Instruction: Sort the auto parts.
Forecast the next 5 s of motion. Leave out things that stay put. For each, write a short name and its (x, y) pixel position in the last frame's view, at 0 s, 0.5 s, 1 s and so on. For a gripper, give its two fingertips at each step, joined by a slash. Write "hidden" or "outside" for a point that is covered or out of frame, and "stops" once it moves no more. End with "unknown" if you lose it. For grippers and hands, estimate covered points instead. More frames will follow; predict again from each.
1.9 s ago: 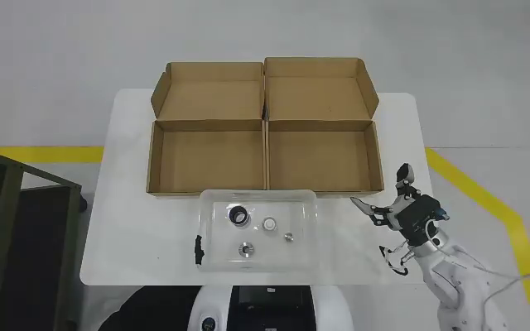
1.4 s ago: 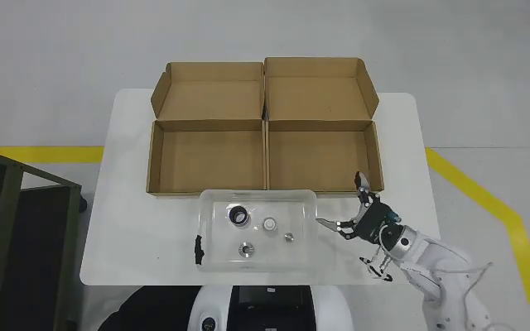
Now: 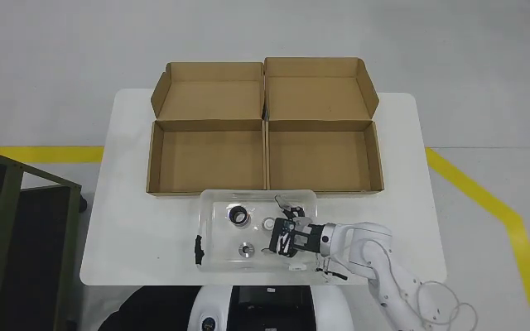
white spray bottle: (269, 224) (267, 222) (264, 220) (267, 213) (287, 190) (308, 168) (302, 156) (295, 150) (293, 152) stops
robot's right gripper: (262, 253)/(276, 199) (259, 234)/(263, 216) (257, 233)/(260, 217) (250, 218)/(255, 199) (288, 173)/(294, 154) (310, 164)/(316, 146) (290, 153)/(299, 140) (283, 149)/(292, 139) (281, 149)/(290, 141) (278, 157)/(298, 138) (279, 174)/(313, 132)

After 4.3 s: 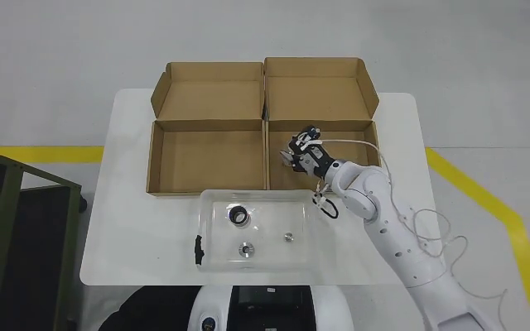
small bottle of yellow liquid: (288, 237) (288, 237) hidden hidden hidden (288, 237) (288, 237) (286, 236) (271, 225) (269, 205) (296, 178)
robot's right gripper: (281, 152)/(292, 141) (278, 161)/(313, 127) (277, 209)/(303, 157) (277, 251)/(292, 193) (279, 259)/(287, 203) (284, 252)/(289, 208) (287, 252)/(288, 218) (284, 238)/(284, 231) (268, 230)/(269, 223) (254, 213)/(257, 204) (282, 181)/(285, 172)

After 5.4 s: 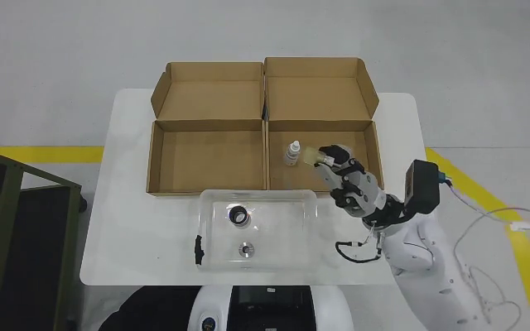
small bottle of yellow liquid: (318, 157) (312, 159) (307, 160) (312, 157) (317, 156) hidden hidden hidden (310, 164) stops
robot's right gripper: (319, 161)/(321, 152) (326, 158)/(329, 149) (304, 163)/(309, 155) (310, 158)/(315, 152) (313, 156)/(317, 150) (310, 164)/(313, 159) (303, 169)/(310, 158) (296, 180)/(324, 139) (278, 219)/(301, 163) (257, 254)/(268, 196) (257, 260)/(263, 208)

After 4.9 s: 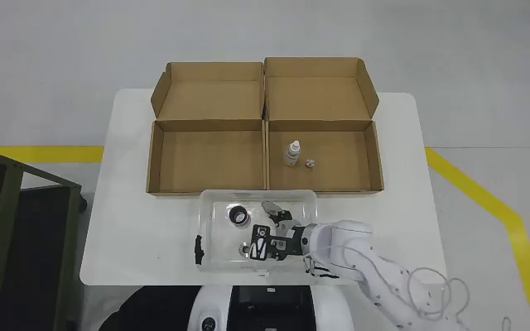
silver metal bushing: (246, 249) hidden hidden hidden hidden (251, 229) (274, 201) (282, 192) (280, 185) (259, 176) (246, 170)
robot's right gripper: (258, 257)/(266, 204) (251, 260)/(253, 221) (243, 262)/(243, 233) (239, 254)/(239, 240) (238, 249)/(238, 234) (245, 235)/(247, 218) (271, 206)/(274, 188) (286, 192)/(290, 175) (279, 190)/(283, 173) (251, 180)/(257, 165) (237, 172)/(243, 159)

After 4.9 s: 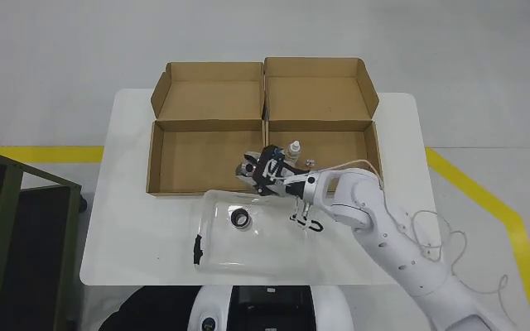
robot's right gripper: (238, 174)/(244, 161) (240, 170)/(245, 158) (239, 174)/(244, 162) (238, 176)/(242, 165) (237, 182)/(243, 163) (228, 174)/(236, 150) (219, 205)/(226, 174) (230, 239)/(238, 196) (237, 239)/(245, 197) (233, 238)/(240, 199) (231, 231)/(234, 210)

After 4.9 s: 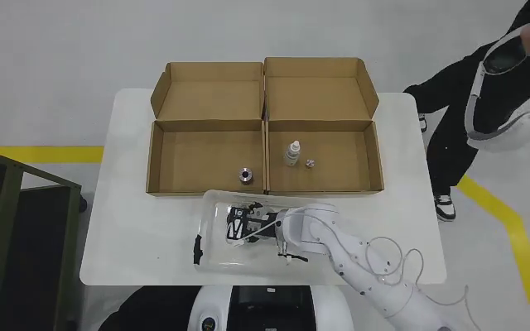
wide dark metal sleeve: (240, 218) (232, 222) (244, 209) (263, 196) (304, 181) (287, 177) (252, 167) (232, 159) (222, 155) hidden hidden
robot's right gripper: (231, 234)/(236, 206) (226, 233)/(230, 211) (228, 227)/(232, 202) (255, 207)/(262, 180) (299, 194)/(305, 166) (279, 189)/(288, 163) (241, 179)/(251, 155) (220, 168)/(229, 147) (218, 163)/(227, 145) (220, 162)/(229, 145) (222, 168)/(231, 151)

